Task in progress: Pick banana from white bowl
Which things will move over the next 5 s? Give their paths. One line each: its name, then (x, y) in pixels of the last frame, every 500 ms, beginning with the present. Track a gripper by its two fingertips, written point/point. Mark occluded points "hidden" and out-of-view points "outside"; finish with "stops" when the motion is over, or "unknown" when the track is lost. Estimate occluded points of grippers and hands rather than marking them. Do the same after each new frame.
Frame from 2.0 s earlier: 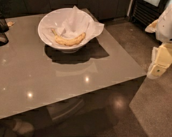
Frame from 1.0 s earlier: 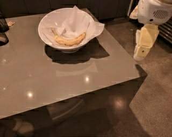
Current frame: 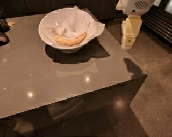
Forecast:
robot gripper: (125, 48)/(117, 9) (116, 40)/(106, 2) (110, 36)/(99, 0) (101, 30)/(92, 0) (93, 25)/(84, 0) (91, 24)/(82, 0) (88, 28)/(78, 0) (81, 30)/(72, 5) (75, 33)/(66, 9) (71, 37)/(64, 16) (70, 40)/(63, 25)

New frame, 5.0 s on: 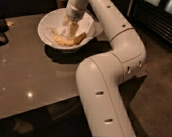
yellow banana: (69, 41) (69, 41) (69, 41) (69, 41) (69, 40) (70, 40) (69, 36) (68, 35) (67, 33) (65, 32) (64, 35)
robot gripper: (70, 40)/(63, 25) (71, 42)/(65, 28) (72, 45)/(66, 32) (73, 46)/(68, 35) (73, 45)/(69, 36) (73, 44)/(71, 37) (74, 40)/(71, 33) (72, 39)/(70, 32) (71, 37)/(69, 30) (70, 37)/(67, 30) (70, 40)/(66, 32)

